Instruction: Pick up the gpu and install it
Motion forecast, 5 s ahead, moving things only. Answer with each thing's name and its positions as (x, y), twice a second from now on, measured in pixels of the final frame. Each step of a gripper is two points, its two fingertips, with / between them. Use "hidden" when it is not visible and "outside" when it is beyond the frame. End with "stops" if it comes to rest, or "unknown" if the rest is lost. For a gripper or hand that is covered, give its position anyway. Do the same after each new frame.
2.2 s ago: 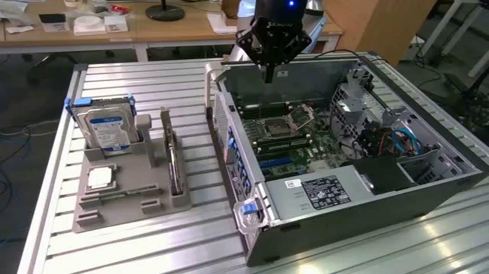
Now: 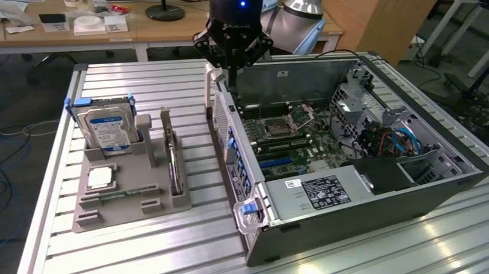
gripper: (231, 83)/(230, 83) (229, 84)/(229, 84) (222, 85)/(222, 85) (215, 86)/(214, 86) (205, 88)/(205, 88) (198, 90)/(198, 90) (188, 92)/(188, 92) (178, 95)/(178, 95) (169, 97)/(168, 97) (159, 100)/(159, 100) (153, 101)/(153, 101)

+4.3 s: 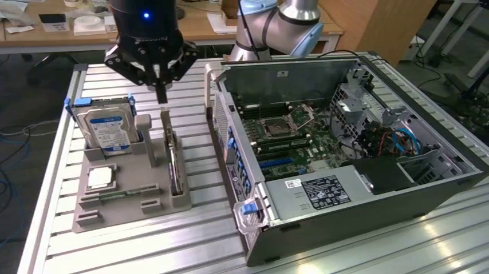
gripper: (163, 99)/(163, 99) (154, 101)/(154, 101) (153, 101)/(153, 101) (153, 101)/(153, 101) (153, 101)/(153, 101) (157, 101)/(149, 102) (164, 99)/(141, 102) (168, 101)/(137, 105) (171, 105)/(137, 110) (172, 110)/(138, 115) (172, 115)/(138, 119)

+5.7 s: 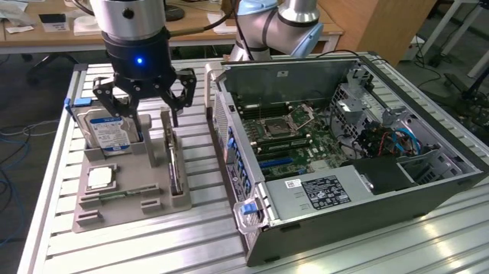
gripper: (173, 123)/(140, 128) (175, 126)/(142, 131) (176, 130)/(144, 135) (177, 133)/(145, 138) (178, 137)/(146, 142) (179, 139)/(148, 144) (179, 142)/(149, 147) (181, 145)/(151, 150) (182, 148)/(153, 154) (183, 152)/(154, 157) (183, 155)/(154, 160)

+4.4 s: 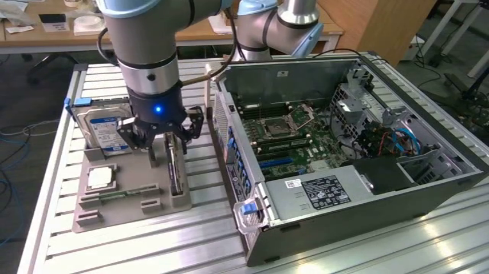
gripper: (182, 151)/(153, 156) (183, 154)/(154, 159) (183, 157)/(155, 162) (184, 159)/(157, 164) (185, 161)/(157, 167) (185, 163)/(158, 168) (185, 163)/(158, 168) (185, 163)/(158, 169) (183, 165)/(160, 169) (182, 166)/(162, 169) (180, 166)/(164, 169)

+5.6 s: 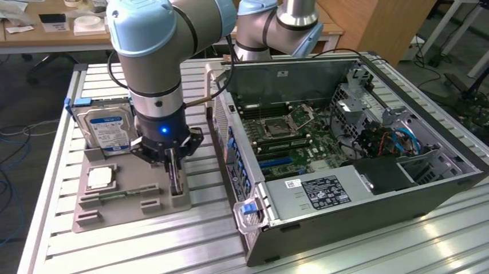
graphics card: (172, 155) (172, 154) (171, 153) (171, 152) (170, 151) (170, 146) (169, 141) (167, 135) (166, 130) (165, 124) (164, 116)
gripper: (178, 167)/(166, 169) (177, 167)/(168, 169) (177, 167)/(168, 169) (177, 166)/(167, 168) (176, 163)/(167, 164) (175, 158)/(166, 160) (175, 152)/(165, 154) (174, 147)/(164, 148) (173, 139)/(163, 141) (172, 130)/(161, 132) (171, 122)/(160, 123)

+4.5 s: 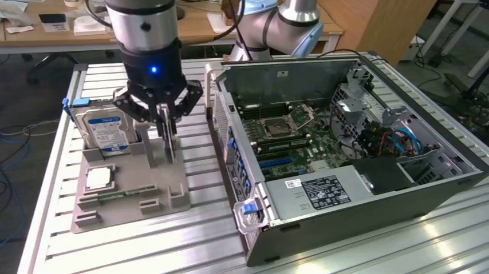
graphics card: (165, 124) (164, 116) (163, 107) (161, 98) (164, 91) (167, 83) (170, 75) (186, 75) (201, 74) (217, 74) (232, 73)
gripper: (172, 130)/(161, 132) (171, 122)/(160, 123) (170, 113)/(158, 114) (168, 103)/(157, 105) (167, 93)/(155, 94) (166, 82)/(153, 84) (176, 81)/(164, 82) (189, 80)/(177, 81) (204, 79)/(192, 80) (218, 78)/(207, 79) (232, 77)/(221, 78)

